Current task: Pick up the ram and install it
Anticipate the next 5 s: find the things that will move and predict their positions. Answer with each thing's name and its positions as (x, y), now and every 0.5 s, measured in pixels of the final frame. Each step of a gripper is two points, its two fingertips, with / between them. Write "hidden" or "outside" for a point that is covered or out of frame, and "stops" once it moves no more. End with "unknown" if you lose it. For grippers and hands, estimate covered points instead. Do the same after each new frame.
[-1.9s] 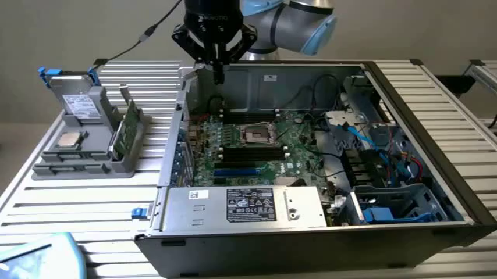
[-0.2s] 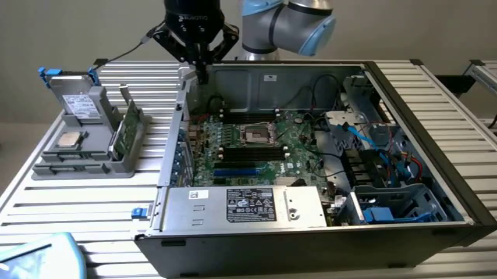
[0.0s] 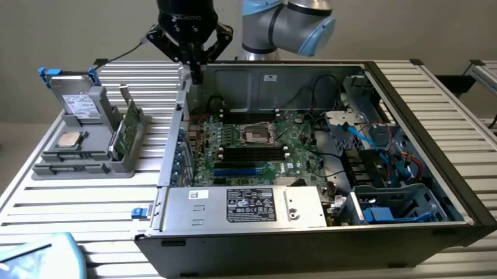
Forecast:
gripper: (199, 80)/(198, 80) (185, 80)/(185, 80) (172, 80)/(171, 80) (158, 80)/(158, 80) (145, 80)/(145, 80) (129, 80)/(128, 80) (115, 80)/(114, 80) (100, 81)/(100, 81) (85, 81)/(85, 81) (70, 81)/(70, 81) (56, 81)/(55, 81)

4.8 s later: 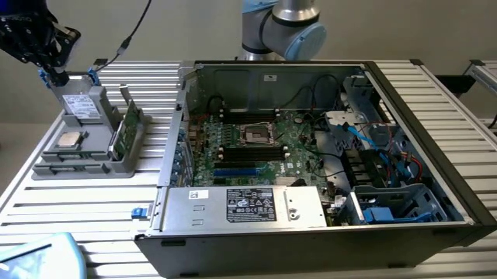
gripper: (62, 81)/(61, 81) (47, 82)/(47, 82) (44, 82)/(43, 82) (44, 82)/(43, 82) (44, 82)/(43, 82) (42, 82)/(42, 82) (41, 82)/(41, 82) stops

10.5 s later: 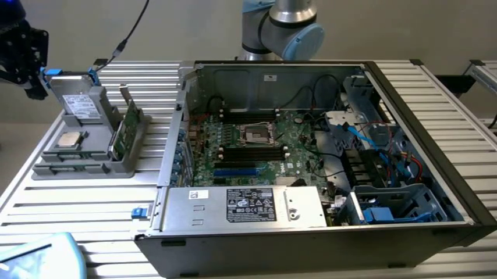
gripper: (39, 95)/(38, 96) (40, 97)/(40, 97) (42, 98)/(42, 98) (44, 98)/(44, 98) (44, 97)/(44, 98) (45, 96)/(43, 99) (45, 96)/(43, 100) (47, 96)/(43, 102) (48, 100)/(45, 106) (49, 105)/(46, 111) (50, 109)/(47, 115)

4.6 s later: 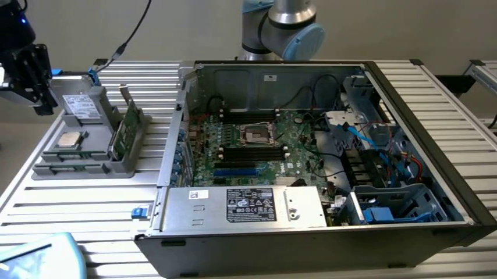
gripper: (50, 105)/(46, 112) (50, 110)/(47, 116) (51, 114)/(47, 121) (51, 121)/(48, 128) (52, 129)/(49, 135) (58, 130)/(55, 137) (59, 136)/(56, 143) (62, 139)/(59, 146) (64, 142)/(62, 149) (66, 145)/(64, 152) (67, 148)/(64, 155)

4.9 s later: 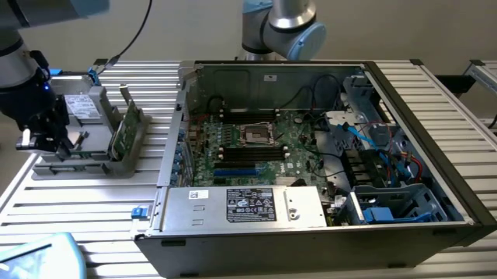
gripper: (67, 148)/(64, 155) (67, 151)/(64, 158) (69, 153)/(66, 160) (70, 154)/(68, 161) (72, 154)/(69, 161) (72, 157)/(69, 164) (73, 159)/(71, 166) (75, 162)/(73, 169) stops

